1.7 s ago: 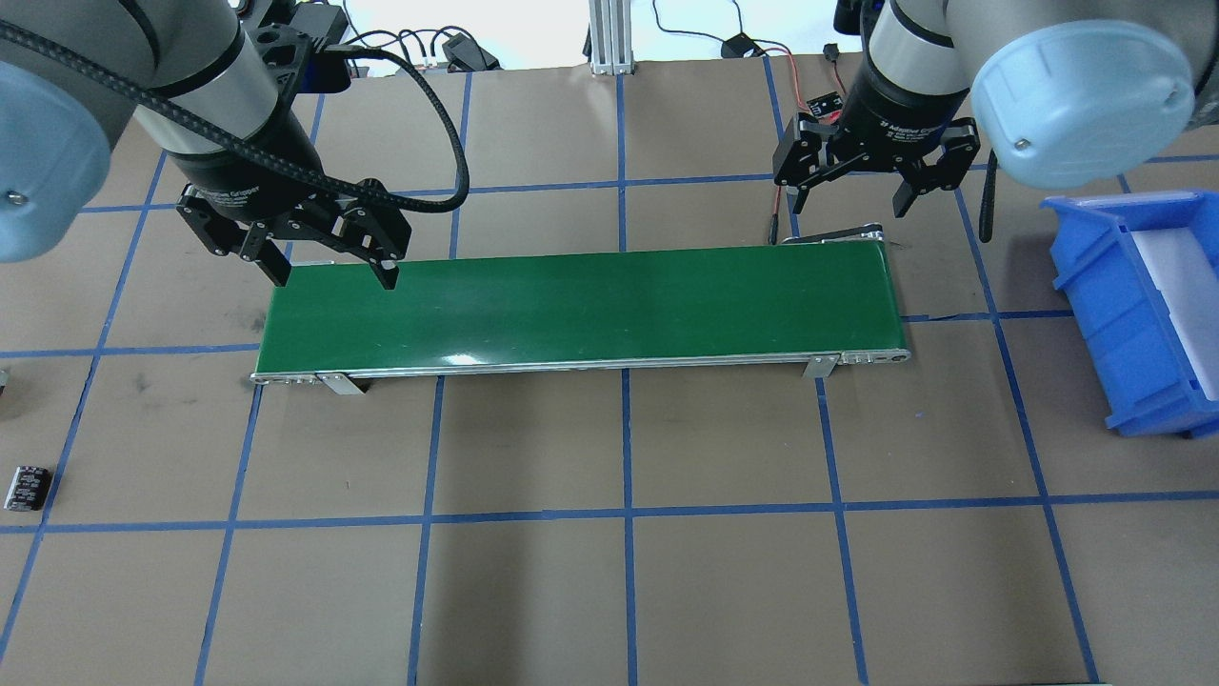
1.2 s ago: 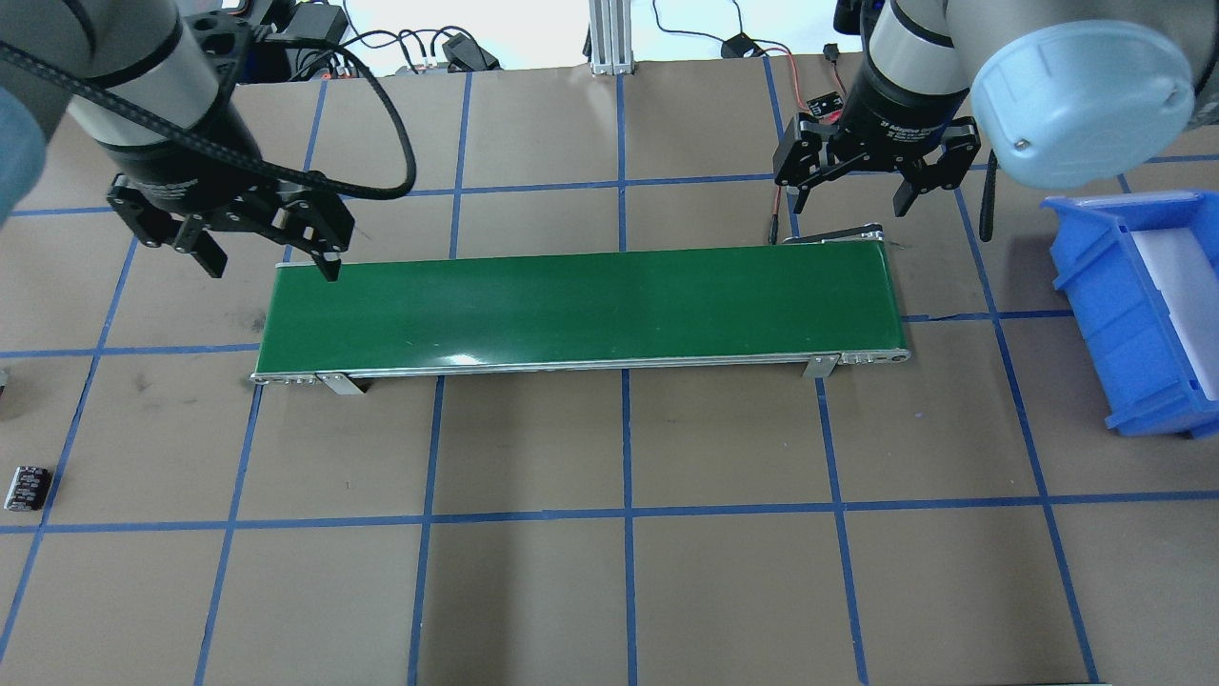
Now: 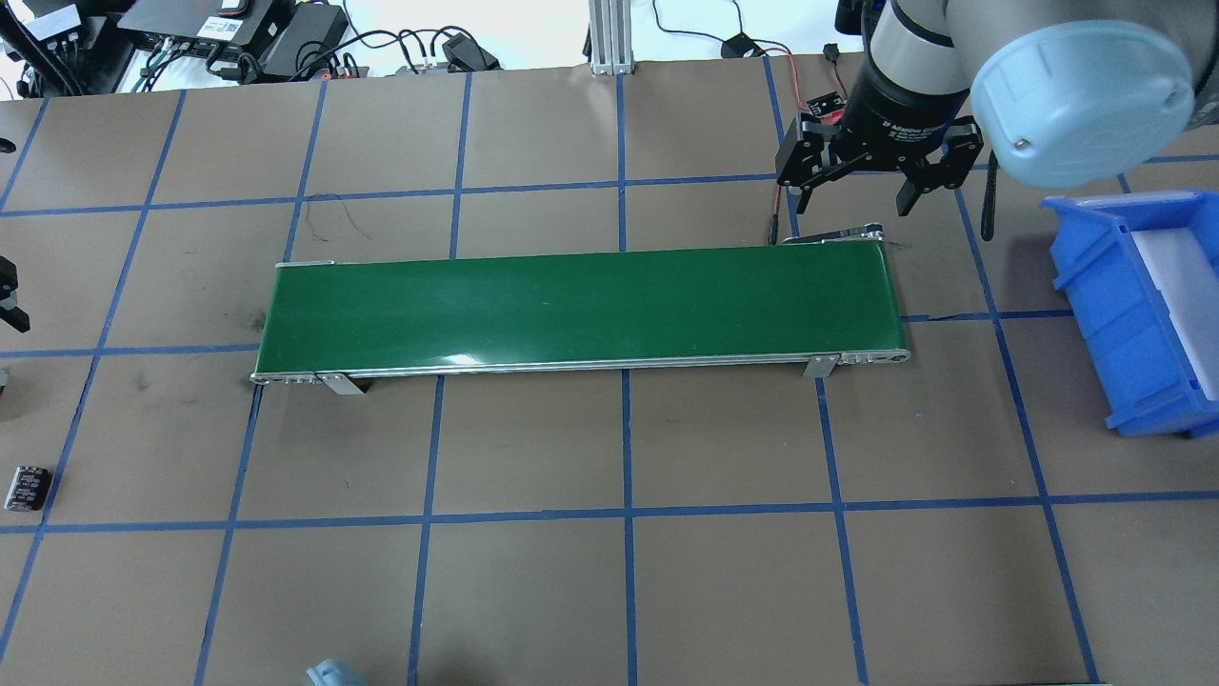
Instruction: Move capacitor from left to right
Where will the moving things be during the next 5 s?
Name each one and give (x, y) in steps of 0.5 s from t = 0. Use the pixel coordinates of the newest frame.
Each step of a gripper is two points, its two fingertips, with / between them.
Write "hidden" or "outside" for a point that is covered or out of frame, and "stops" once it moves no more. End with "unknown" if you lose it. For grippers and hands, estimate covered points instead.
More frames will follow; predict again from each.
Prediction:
small black cylindrical capacitor: (29, 488) (29, 488) (29, 488) (29, 488) (29, 488) (29, 488) (29, 488) (27, 488) (14, 492) (8, 485) (57, 434)
robot's left gripper: outside/(24, 329) outside/(10, 355) outside/(13, 403) outside/(3, 457) outside outside/(52, 472) (2, 487)/(66, 475) (11, 494)/(66, 484) (5, 514)/(33, 509) outside/(19, 501) (43, 436)/(75, 428)

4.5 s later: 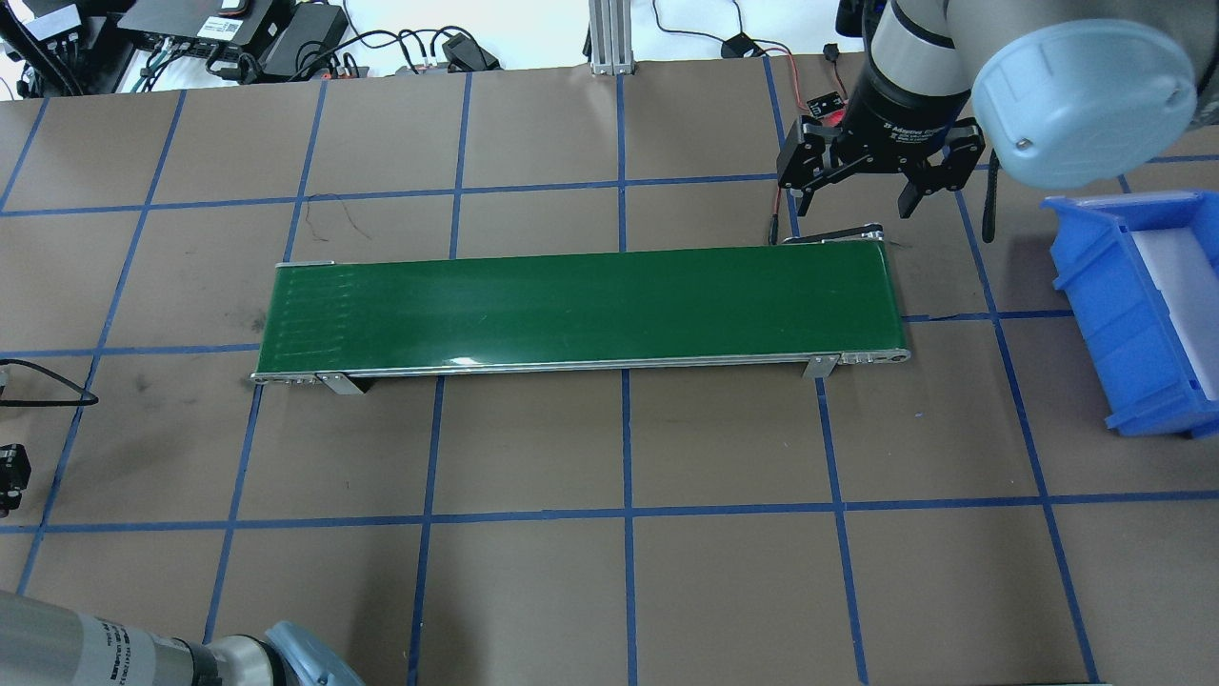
small black cylindrical capacitor: (4, 490) (53, 438) (131, 397) (212, 379) (266, 378) (293, 386) (321, 334) (361, 310) (376, 306) (388, 299) (427, 297)
robot's left gripper: outside/(18, 505) (38, 440)/(69, 432) (116, 407)/(147, 397) (207, 388)/(238, 379) (259, 389)/(288, 379) (284, 399)/(312, 390) (309, 346)/(337, 341) (354, 321)/(380, 321) (366, 318)/(391, 319) (360, 293)/(396, 295) (348, 272)/(406, 273)

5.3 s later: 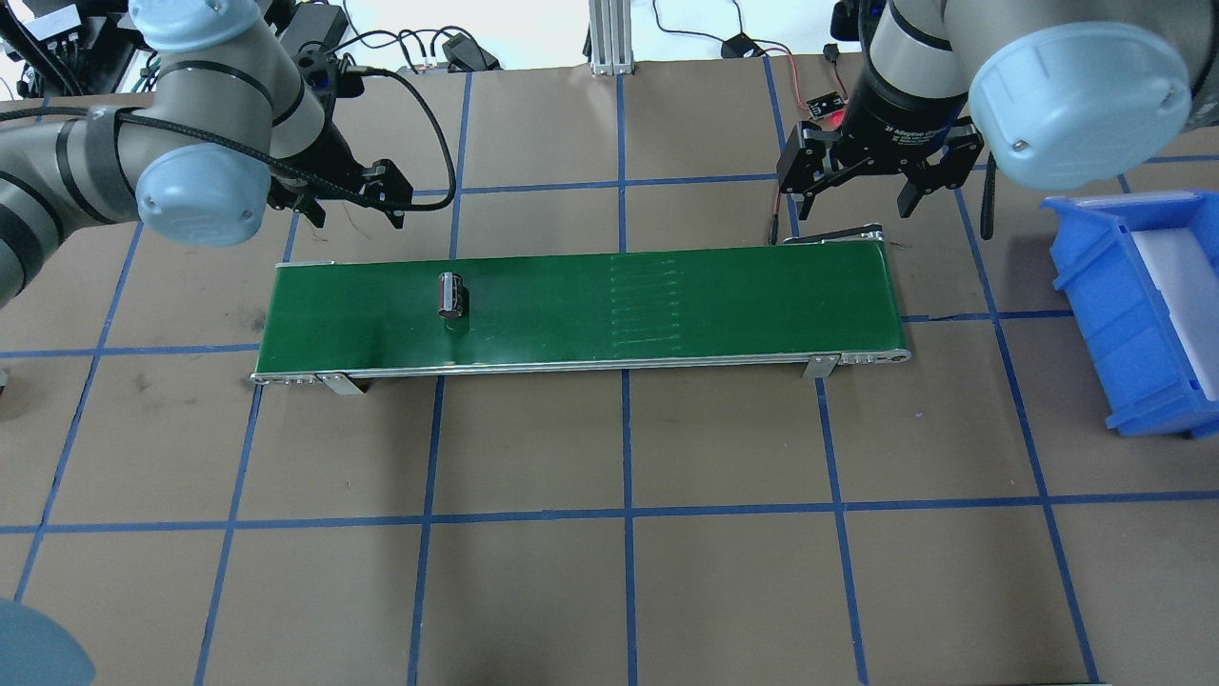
small black cylindrical capacitor: (451, 295) (473, 293) (509, 293) (538, 291) (570, 289) (603, 289) (636, 288) (665, 286) (696, 284) (728, 285) (763, 286)
robot's left gripper: (326, 220)/(398, 220) (309, 187)/(384, 188) (241, 144)/(326, 141) (226, 142)/(315, 139) (261, 195)/(348, 192) (283, 236)/(371, 232) (277, 250)/(367, 246) stops
robot's right gripper: (805, 212)/(898, 211) (795, 223)/(882, 215) (785, 243)/(867, 235) (755, 260)/(831, 257) (740, 260)/(809, 258) (724, 257)/(791, 259) (726, 268)/(792, 271) (726, 276)/(792, 281) (732, 273)/(798, 279) (734, 274)/(800, 280) (734, 290)/(798, 296)

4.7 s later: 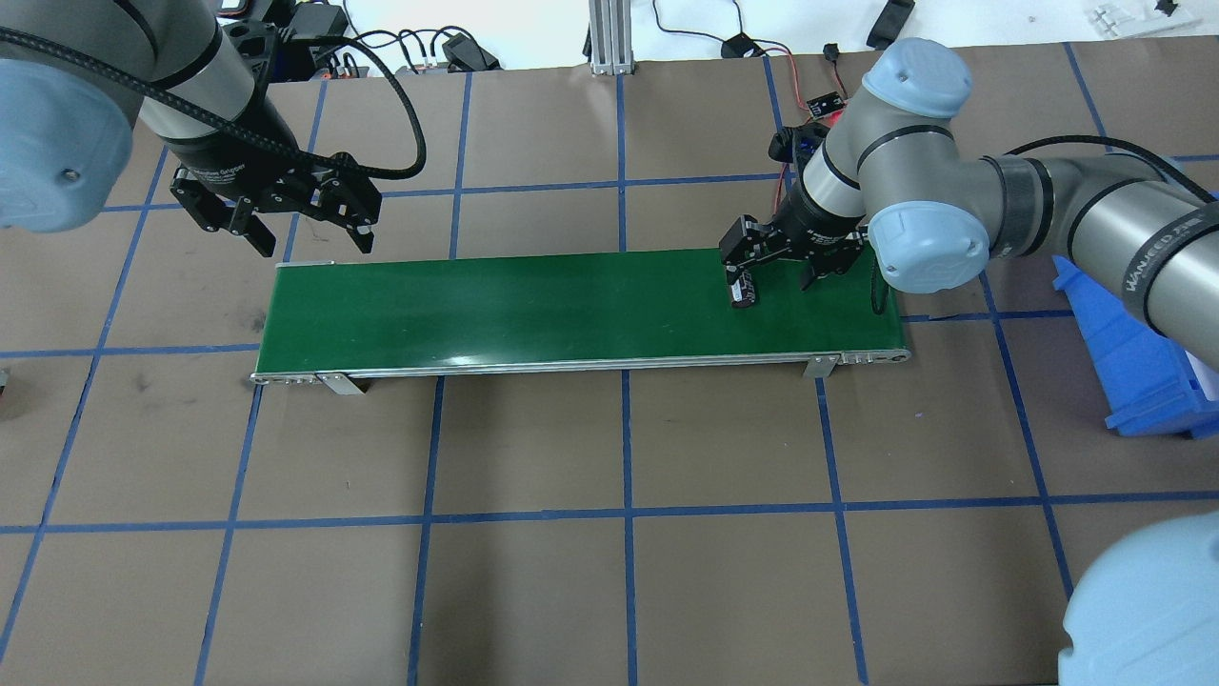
small black cylindrical capacitor: (741, 286) (777, 286) (784, 277) (856, 238) (1001, 233) (1146, 228) (1178, 246) (1181, 270) (1184, 293) hidden hidden
robot's right gripper: (734, 277)/(799, 284) (737, 295)/(798, 301) (768, 289)/(793, 291) (835, 249)/(861, 249) (971, 228)/(1000, 226) (1137, 231)/(1169, 227) outside outside (1167, 312)/(1191, 310) (1148, 299)/(1170, 298) (1149, 271)/(1206, 266)

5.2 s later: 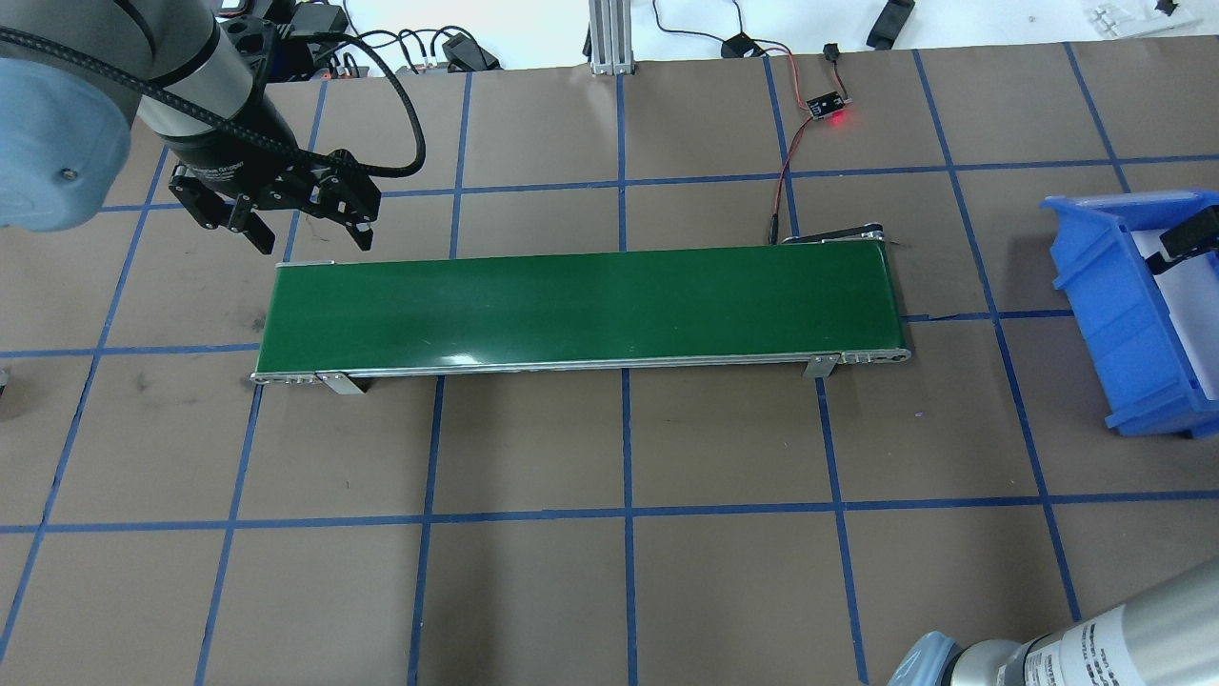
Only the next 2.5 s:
robot's right gripper: (1159, 266)/outside (1213, 242)/outside (1199, 209)/outside (1051, 168)/(1143, 162) (932, 169)/(1025, 164) (854, 192)/(949, 192)

